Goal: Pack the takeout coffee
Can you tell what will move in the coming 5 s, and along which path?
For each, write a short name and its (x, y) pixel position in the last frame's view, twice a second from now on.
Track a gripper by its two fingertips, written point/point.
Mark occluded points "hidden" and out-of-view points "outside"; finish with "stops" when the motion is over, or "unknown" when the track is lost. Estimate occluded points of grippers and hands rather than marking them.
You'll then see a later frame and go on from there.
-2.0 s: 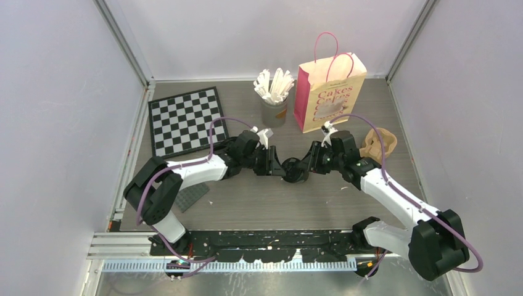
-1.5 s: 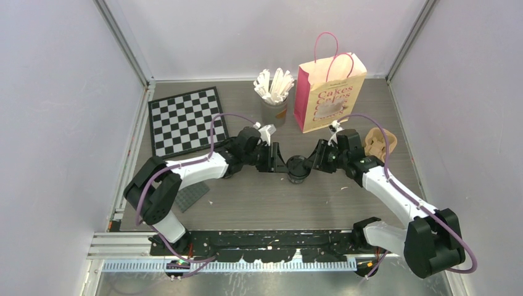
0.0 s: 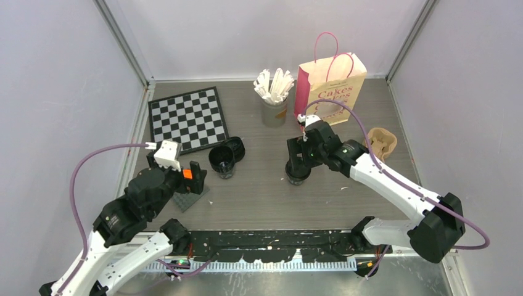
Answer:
black cup with lid: (297, 172) (297, 172) (298, 171) (305, 165) (334, 150) stops
robot's left gripper: (179, 163)/(206, 170) (175, 162)/(203, 168) (175, 163)/(203, 169) (175, 162)/(203, 169) (177, 163)/(205, 170) (177, 163)/(205, 170) (177, 162)/(205, 169) (185, 164)/(211, 170) (193, 158)/(212, 159) (202, 155)/(211, 155) (205, 154)/(213, 154)
robot's right gripper: (291, 163)/(313, 157) (288, 166)/(309, 158) (290, 168)/(309, 160) (296, 159)/(316, 155) (329, 141)/(350, 144) (330, 142)/(353, 145) (331, 138)/(355, 143) (310, 133)/(330, 136) (285, 160)/(306, 157) stops

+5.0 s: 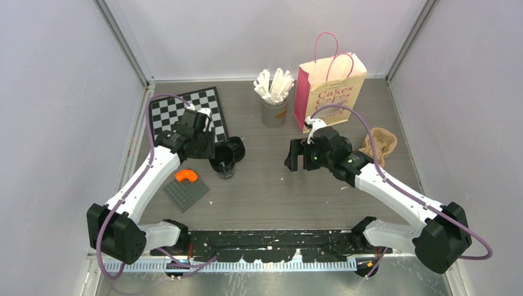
dark translucent cup: (223, 161) (223, 161) (223, 159) (224, 156) (225, 157) (226, 159) (227, 160) (224, 154) (225, 149) (237, 150) (267, 158)
robot's left gripper: (206, 154)/(213, 154) (208, 155)/(213, 156) (212, 153)/(212, 153) (210, 150)/(210, 150) (210, 151)/(212, 151) (212, 152)/(212, 152) (214, 152)/(215, 152) (213, 150)/(214, 150) (208, 141)/(208, 141) (220, 143)/(220, 143) (256, 151)/(257, 151)
robot's right gripper: (286, 163)/(306, 159) (286, 163)/(307, 159) (286, 163)/(307, 159) (286, 163)/(307, 159) (287, 164)/(307, 160) (287, 164)/(307, 160) (287, 164)/(307, 161) (287, 165)/(307, 161) (288, 164)/(309, 160) (292, 160)/(313, 157) (312, 150)/(336, 151)

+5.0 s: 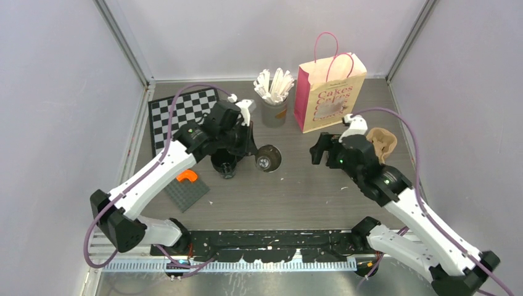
dark translucent cup: (267, 159) (280, 170) (280, 174) stops
black plastic lid: hidden hidden hidden (234, 147) (234, 147) (233, 147) (232, 146) (231, 144) (229, 138) (233, 131) (252, 136)
robot's left gripper: (256, 151)/(256, 151) (273, 168)/(273, 168) (267, 156)/(274, 157) (234, 131)/(242, 131) (234, 137)/(242, 137) (238, 143)/(242, 143) (239, 142)/(240, 142) (239, 143)/(239, 143) (236, 138)/(237, 138) (241, 125)/(241, 125) (252, 132)/(252, 132)
robot's right gripper: (311, 150)/(335, 151) (316, 150)/(340, 151) (314, 152)/(338, 153) (311, 155)/(334, 155) (309, 156)/(332, 155) (308, 157)/(331, 156) (306, 156)/(330, 155) (305, 156)/(328, 155) (303, 156)/(326, 155) (291, 153)/(311, 148) (275, 155)/(287, 134)

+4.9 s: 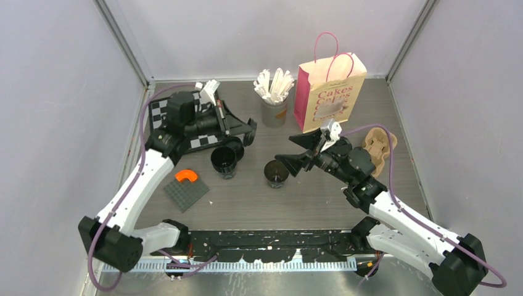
black plastic lid: (250, 132) (257, 147) (262, 152) (265, 155) (265, 156) (266, 158) (267, 159) (268, 159) (272, 156) (278, 150) (286, 161)
robot's left gripper: (251, 128)/(251, 128) (255, 141)/(255, 141) (261, 147)/(261, 147) (262, 149)/(262, 149) (263, 151)/(263, 151) (265, 152)/(265, 152) (265, 154)/(265, 154) (266, 154)/(266, 153) (249, 142)/(257, 142) (208, 163)/(231, 168) (193, 166)/(217, 173)
robot's right gripper: (276, 155)/(289, 137) (270, 164)/(280, 136) (264, 169)/(274, 141) (264, 169)/(274, 142) (263, 170)/(272, 144) (266, 172)/(275, 144) (265, 173)/(274, 146) (266, 172)/(274, 147) (267, 168)/(277, 148) (275, 145)/(293, 138) (280, 163)/(300, 157)

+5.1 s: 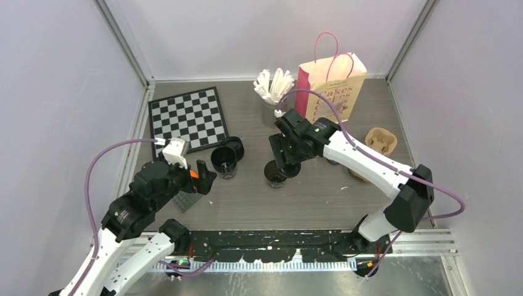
black plastic lid: (288, 166) (277, 171) stops
robot's right gripper: (279, 166)/(299, 159) (267, 171)/(287, 163) (268, 172)/(287, 163) (268, 173)/(288, 164) (267, 173)/(287, 164) (266, 174)/(286, 164) (266, 173)/(286, 163) (266, 174)/(285, 164) (265, 174)/(286, 164) (265, 174)/(286, 163) (266, 171)/(288, 160)

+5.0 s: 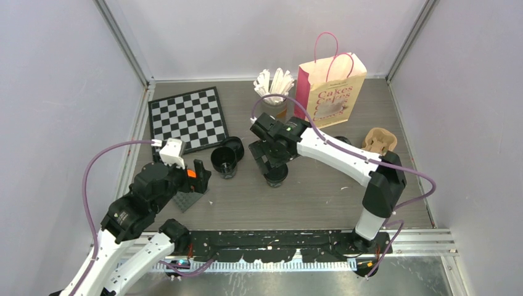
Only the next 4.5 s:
robot's left gripper: (184, 166)/(210, 171) (215, 161)/(235, 166) (253, 155)/(263, 156) (261, 160)/(268, 160) (268, 161)/(272, 162) (266, 164)/(270, 164) (261, 171)/(271, 172) stops
robot's right gripper: (266, 171)/(288, 160) (282, 163)/(300, 159) (280, 159)/(292, 158) (280, 163)/(291, 163) (282, 169)/(290, 169) (281, 170)/(289, 170) (280, 171)/(288, 170) (283, 172)/(294, 172) (285, 173)/(295, 174) (281, 181)/(288, 182)

